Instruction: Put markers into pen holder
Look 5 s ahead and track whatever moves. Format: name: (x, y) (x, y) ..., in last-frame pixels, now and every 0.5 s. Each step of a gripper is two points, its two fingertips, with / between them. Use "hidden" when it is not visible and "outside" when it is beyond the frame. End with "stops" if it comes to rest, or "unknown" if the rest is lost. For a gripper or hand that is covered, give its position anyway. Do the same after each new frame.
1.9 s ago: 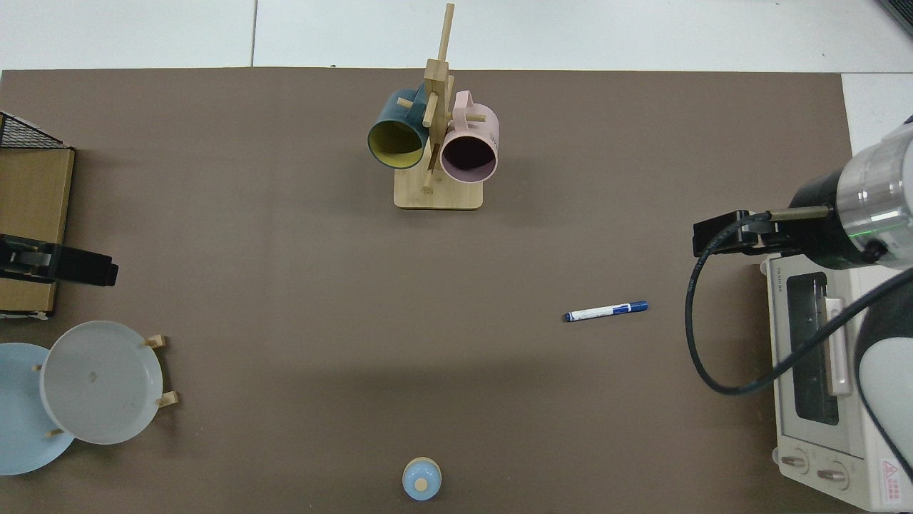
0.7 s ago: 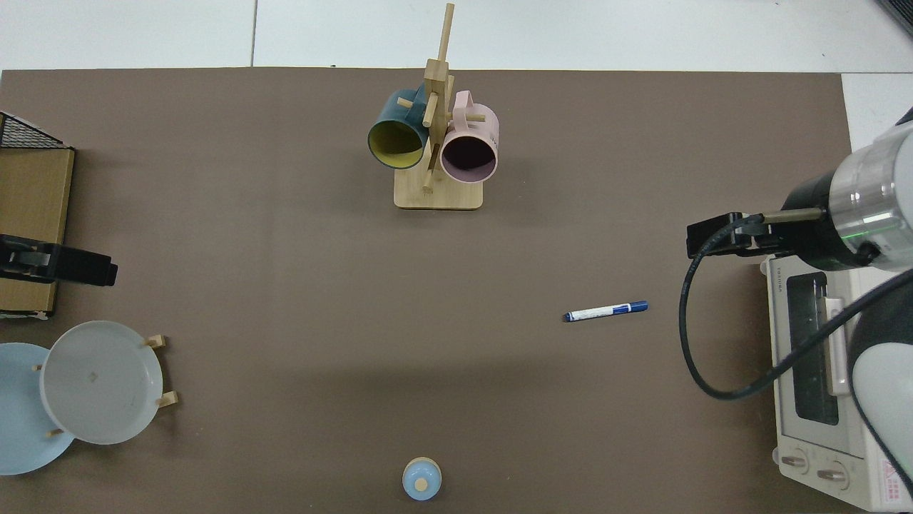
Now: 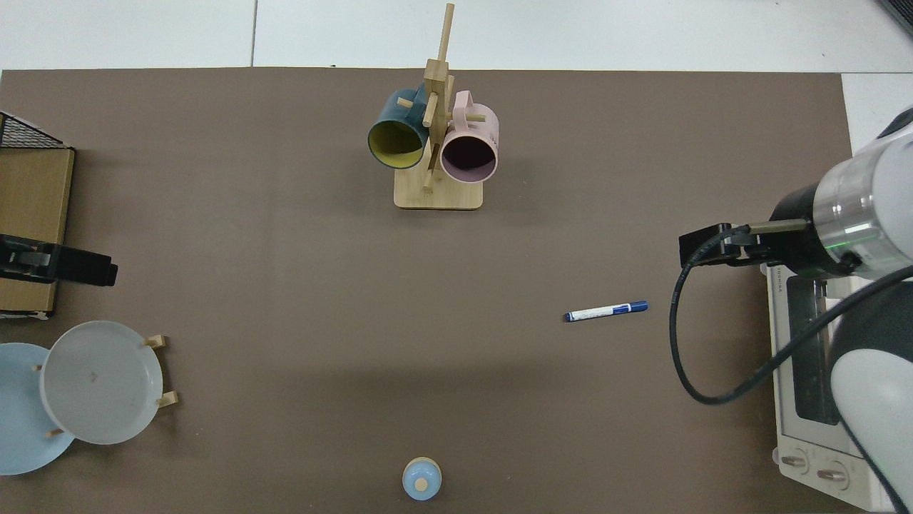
white marker with blue cap: (606, 311) (606, 311) (606, 311) (606, 311) (606, 311) (606, 311) (606, 311) (606, 311) (605, 307) (601, 298) (608, 293)
left gripper: (116, 266)/(116, 277) (113, 266)/(113, 277) (111, 267)/(111, 279) (111, 272)/(111, 284) (112, 281)/(112, 292) (113, 292)/(113, 303) stops
right gripper: (679, 241)/(682, 257) (649, 240)/(653, 262) (615, 253)/(627, 276) (628, 248)/(643, 295) (629, 256)/(646, 314) (618, 266)/(634, 322) (608, 272)/(625, 323) (611, 283)/(624, 320) (615, 291)/(623, 311) (614, 288)/(618, 301) (625, 280)/(630, 293)

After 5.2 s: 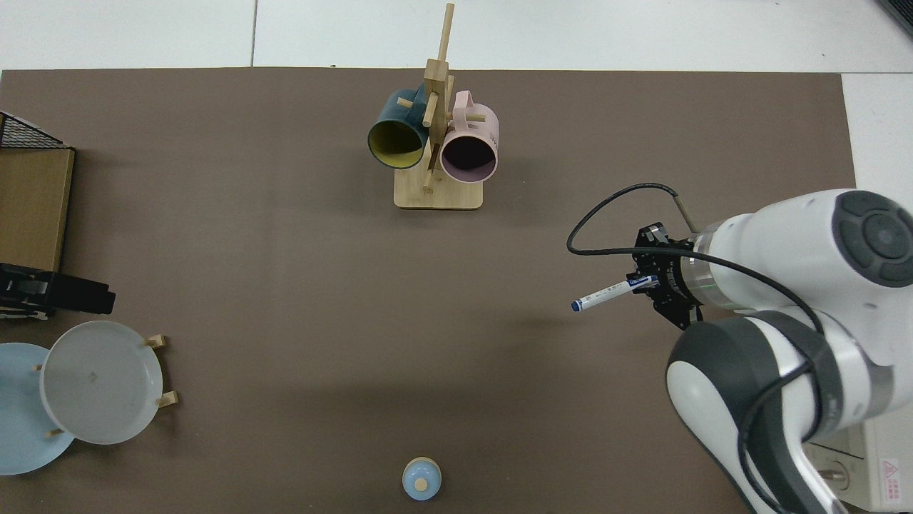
white marker with blue cap: (616, 291) (622, 307) (535, 334) (489, 343) (444, 351) (425, 342) (421, 338) hidden hidden hidden hidden
left gripper: (114, 294)/(114, 306) (119, 294)/(119, 306) (125, 296)/(122, 309) (169, 309)/(160, 326) (228, 282)/(237, 331) (277, 252)/(312, 332) (343, 274)/(372, 349) (398, 300)/(421, 366) (406, 308)/(423, 361) (415, 320)/(424, 352) (417, 328)/(421, 343)
right gripper: (638, 277)/(642, 290) (646, 291)/(651, 306) (560, 321)/(564, 337) (515, 331)/(518, 346) (470, 337)/(473, 352) (450, 328)/(455, 342) (444, 324)/(448, 338) (441, 323)/(445, 337) (444, 321)/(448, 336) (449, 319)/(453, 334) (451, 318)/(455, 333)

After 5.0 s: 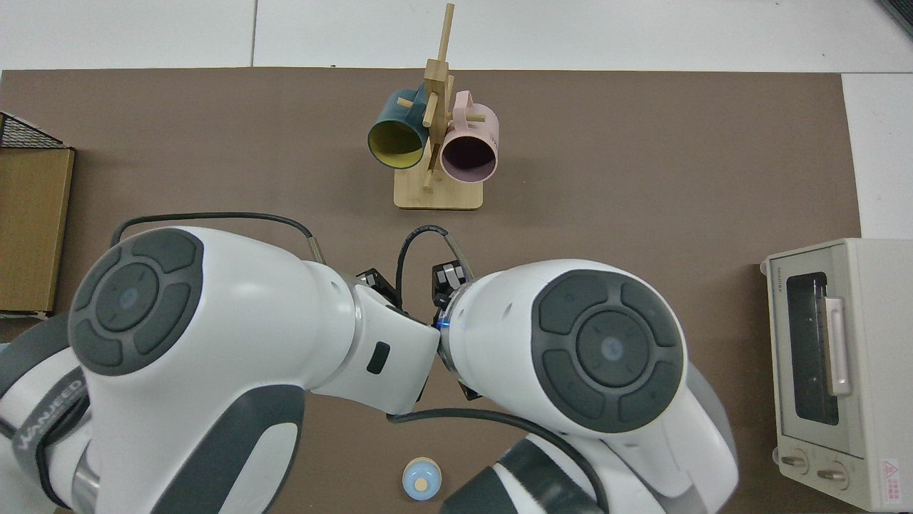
white marker with blue cap: hidden hidden hidden hidden (424, 325) (386, 300) (273, 258) hidden hidden hidden hidden
left gripper: (417, 328)/(421, 343) (417, 328)/(421, 343) (417, 328)/(421, 343) (416, 329)/(420, 343) (405, 324)/(410, 337) (365, 302)/(371, 314) (250, 261)/(256, 272) outside outside outside outside
right gripper: (451, 318)/(455, 333) (449, 320)/(454, 334) (447, 315)/(454, 340) (438, 286)/(460, 364) (481, 254)/(511, 333) (569, 220)/(618, 287) (600, 222)/(628, 261) (632, 240)/(639, 258) (666, 267)/(669, 282) (691, 268)/(694, 282) (698, 266)/(700, 280)

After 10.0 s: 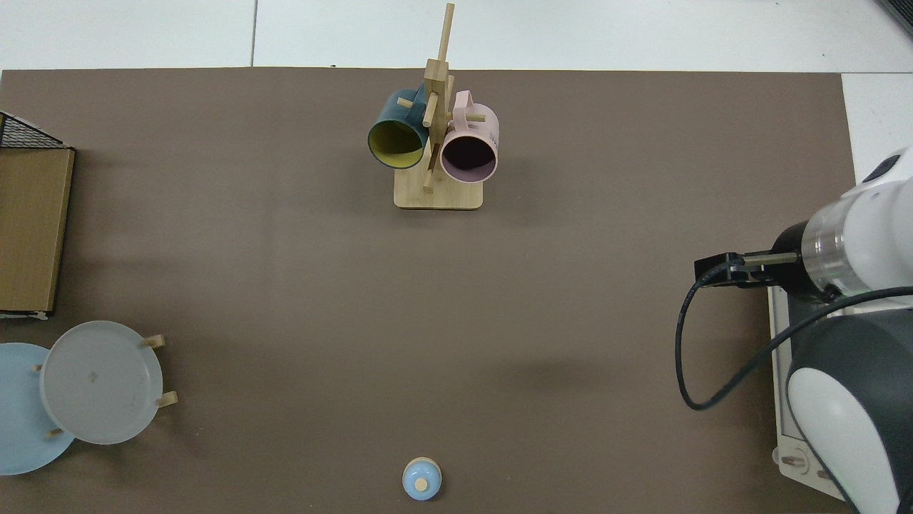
left gripper: outside outside outside outside outside outside (89, 232)/(79, 250) (153, 260)/(152, 272) (147, 274)/(146, 287) stops

